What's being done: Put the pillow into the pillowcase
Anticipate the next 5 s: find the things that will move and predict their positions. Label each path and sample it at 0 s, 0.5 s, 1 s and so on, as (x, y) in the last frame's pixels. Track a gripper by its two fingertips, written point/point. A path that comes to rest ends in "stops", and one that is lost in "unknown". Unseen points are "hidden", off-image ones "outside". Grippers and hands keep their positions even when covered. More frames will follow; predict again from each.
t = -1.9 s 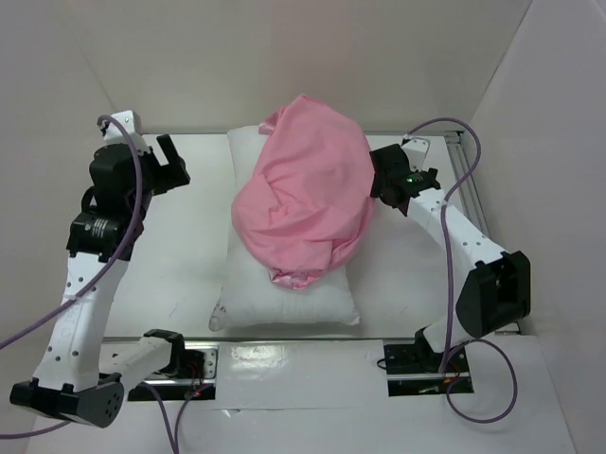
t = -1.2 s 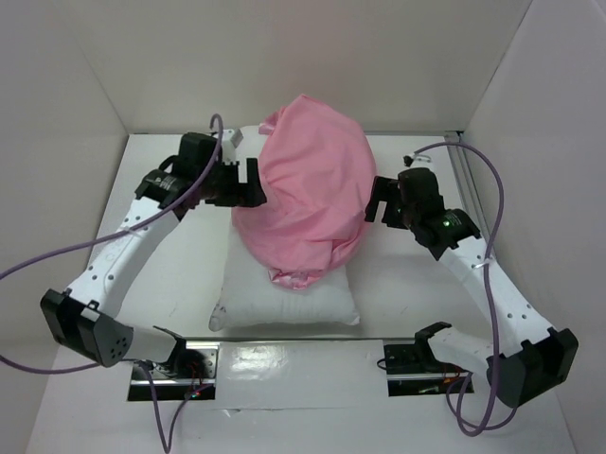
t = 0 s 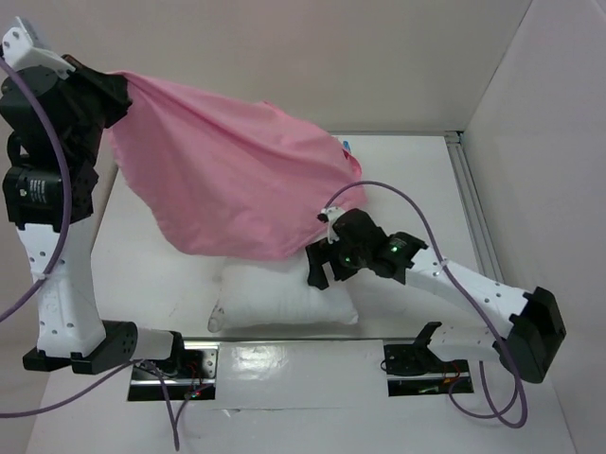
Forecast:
white pillow: (286, 230) (354, 226) (371, 230) (371, 230) (371, 230) (374, 229) (403, 224) (415, 227) (423, 221) (431, 216) (434, 216)
pink pillowcase: (232, 172) (232, 171) (247, 193) (250, 205) (250, 210) (247, 208) (238, 209) (237, 219) (239, 217) stops
robot's left gripper: (122, 76)/(122, 76) (110, 91)/(110, 91) (135, 140)/(157, 122) (245, 213)/(270, 208) (302, 221)/(327, 225) (286, 212)/(286, 212) (206, 189)/(206, 189) (171, 212)/(191, 201) (181, 231)/(201, 220) (175, 243)/(195, 229) (200, 283)/(221, 266)
robot's right gripper: (309, 280)/(334, 267) (394, 225)/(394, 225) (371, 209)/(406, 214) (362, 217)/(396, 218) (364, 217)/(398, 219) (365, 220)/(397, 221) (423, 210)/(423, 210) (358, 199)/(391, 200) (360, 185)/(360, 185) (370, 155)/(397, 165) (291, 229)/(319, 223)

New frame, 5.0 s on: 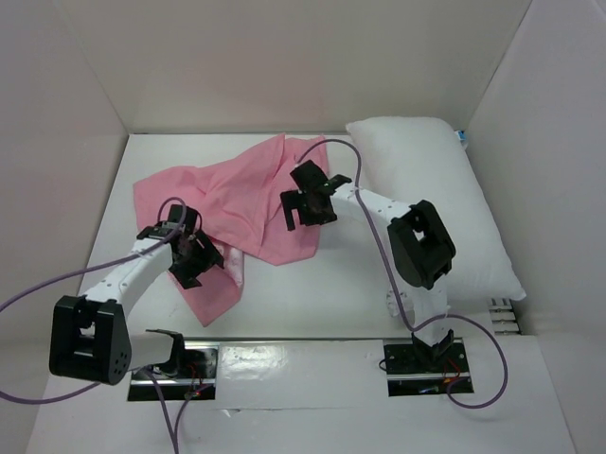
white pillow: (434, 216) (434, 216) (434, 216) (434, 216) (434, 216) (434, 216) (434, 216) (433, 215) (423, 218) (375, 242) (350, 255)
pink pillowcase: (241, 216) (240, 216) (244, 186) (257, 196) (265, 232) (268, 246) (268, 246) (267, 246) (262, 244) (245, 247) (236, 248)
robot's left gripper: (200, 283)/(221, 266) (226, 279)/(226, 279) (185, 184)/(185, 184) (131, 192)/(133, 191) (167, 202)/(185, 193) (290, 231)/(310, 234) (302, 230)/(307, 231) (295, 227)/(295, 227) (285, 208)/(285, 208) (248, 200)/(248, 200) (243, 201)/(243, 201)
robot's right gripper: (291, 229)/(319, 223) (300, 236)/(306, 235) (331, 184)/(331, 184) (332, 241)/(332, 241) (321, 251)/(345, 247) (363, 204)/(393, 209) (382, 203)/(414, 210) (391, 182)/(424, 189) (397, 185)/(397, 185) (349, 209)/(364, 207) (330, 270)/(361, 260)

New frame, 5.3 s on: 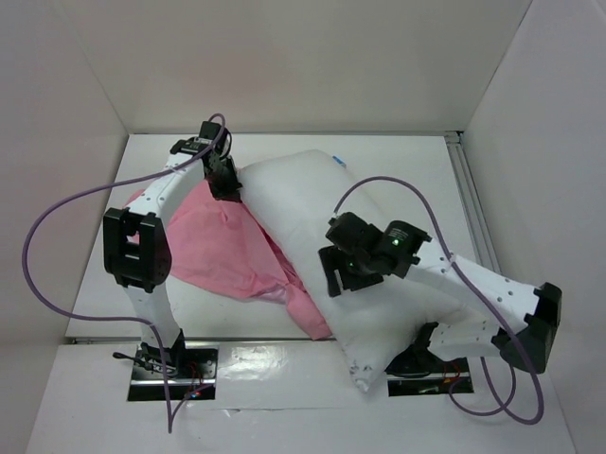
white pillow: (347, 257) (353, 240) (359, 221) (358, 218) (387, 206) (376, 252) (371, 267) (375, 265) (381, 264) (382, 264) (374, 256)
pink pillowcase: (235, 248) (240, 243) (246, 238) (247, 237) (253, 231) (244, 228) (241, 227) (240, 227) (239, 227) (235, 226) (226, 227)
robot's left gripper: (241, 201)/(241, 201) (239, 198)/(239, 198) (238, 198)/(238, 198) (239, 198)/(239, 198) (233, 194)/(233, 194) (237, 175)/(237, 175) (237, 178)/(237, 178) (239, 184)/(239, 184) (238, 183)/(238, 183) (237, 181)/(237, 181) (242, 193)/(242, 193)
robot's right gripper: (332, 292)/(357, 285) (395, 223)/(395, 223) (351, 196)/(387, 197) (305, 185)/(305, 185) (379, 152)/(379, 152) (328, 250)/(346, 244) (294, 239)/(326, 228) (305, 243)/(305, 243) (334, 226)/(334, 226) (326, 243)/(326, 243) (311, 228)/(311, 228)

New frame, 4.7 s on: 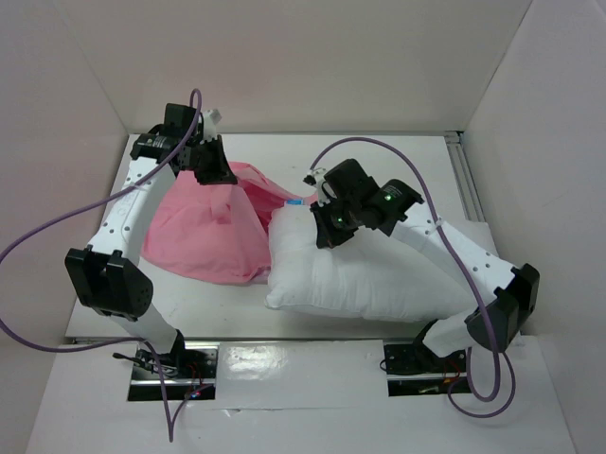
white pillow: (381, 265) (371, 251) (369, 240) (367, 225) (363, 217) (362, 217) (362, 217) (362, 217) (367, 215) (357, 235) (350, 233)
pink pillowcase: (232, 226) (223, 227) (221, 229) (220, 228) (219, 226) (216, 223) (212, 220) (210, 218) (215, 206) (207, 199) (200, 198)
robot's left gripper: (236, 182)/(236, 182) (243, 200)/(243, 200) (246, 199)/(246, 199) (252, 199)/(252, 199) (256, 196)/(256, 196) (222, 188)/(245, 178) (206, 282)/(227, 264) (201, 277)/(215, 261) (186, 215)/(186, 215) (157, 191)/(157, 191) (186, 190)/(209, 184)
robot's right gripper: (320, 244)/(320, 244) (311, 207)/(311, 207) (311, 193)/(311, 193) (301, 190)/(301, 190) (289, 193)/(314, 193) (288, 233)/(319, 220) (311, 263)/(343, 250) (333, 202)/(367, 194) (361, 202)/(361, 202) (346, 234)/(346, 234) (328, 222)/(363, 218)

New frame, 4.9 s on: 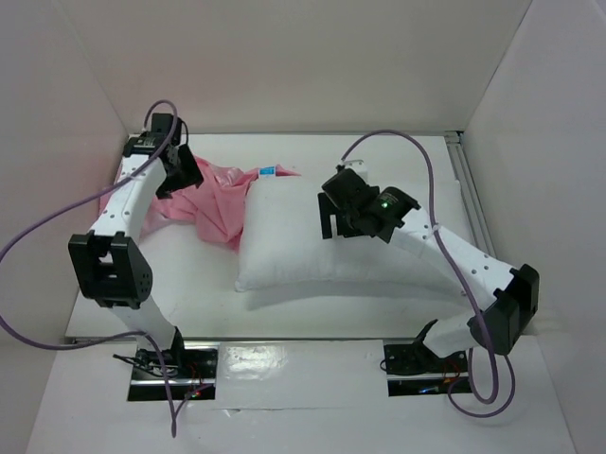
white pillow: (350, 233) (350, 233) (350, 233) (349, 233) (338, 234) (330, 226) (331, 216) stops
robot's left gripper: (172, 196)/(195, 187) (217, 216)/(242, 218) (232, 224)/(232, 224) (224, 178)/(224, 178) (238, 179)/(238, 179) (232, 182)/(232, 182) (234, 200)/(234, 200) (219, 189)/(219, 189) (209, 201)/(225, 195) (177, 224)/(201, 210) (190, 232)/(209, 218)
robot's right gripper: (330, 230)/(363, 225) (315, 204)/(350, 198) (321, 188)/(355, 181) (313, 197)/(314, 197) (296, 204)/(296, 204) (294, 176)/(294, 176) (290, 163)/(318, 164) (242, 240)/(269, 219) (253, 214)/(253, 214) stops

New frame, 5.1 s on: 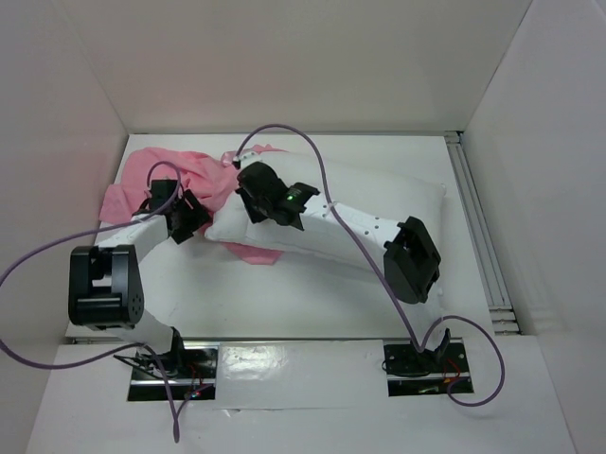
white pillow: (331, 212) (331, 209) (331, 209) (331, 209) (333, 200) (325, 206) (324, 207) (324, 213) (324, 214) (324, 214) (336, 195)
pink pillowcase: (191, 196) (191, 196) (191, 196) (191, 196) (203, 192) (195, 195) (191, 198) (194, 207) (188, 208) (189, 206) (213, 196)
robot's left gripper: (192, 233)/(210, 219) (202, 219)/(202, 218) (190, 220)/(206, 207) (201, 208)/(201, 208) (197, 186)/(197, 186) (210, 214)/(210, 214) (220, 212)/(220, 212) (204, 213)/(224, 209) (200, 194)/(224, 187) (230, 181)/(230, 181) (290, 155)/(290, 155)
robot's right gripper: (253, 209)/(253, 209) (255, 204)/(255, 204) (255, 204)/(255, 204) (256, 204)/(256, 204) (262, 156)/(262, 156) (241, 187)/(241, 187) (236, 194)/(236, 194) (230, 208)/(253, 200) (316, 167)/(352, 168) (391, 215)/(414, 226) (368, 169)/(368, 169)

